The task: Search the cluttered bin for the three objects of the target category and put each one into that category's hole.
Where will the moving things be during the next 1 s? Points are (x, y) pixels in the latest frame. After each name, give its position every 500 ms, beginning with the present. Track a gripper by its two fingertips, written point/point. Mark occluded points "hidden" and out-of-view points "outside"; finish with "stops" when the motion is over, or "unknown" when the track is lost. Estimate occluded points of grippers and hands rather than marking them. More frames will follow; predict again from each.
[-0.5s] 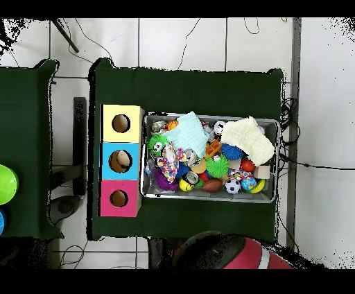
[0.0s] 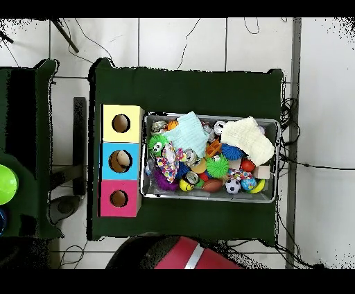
gripper: (187, 246)/(187, 246) (192, 246)/(192, 246) (198, 248)/(198, 248)

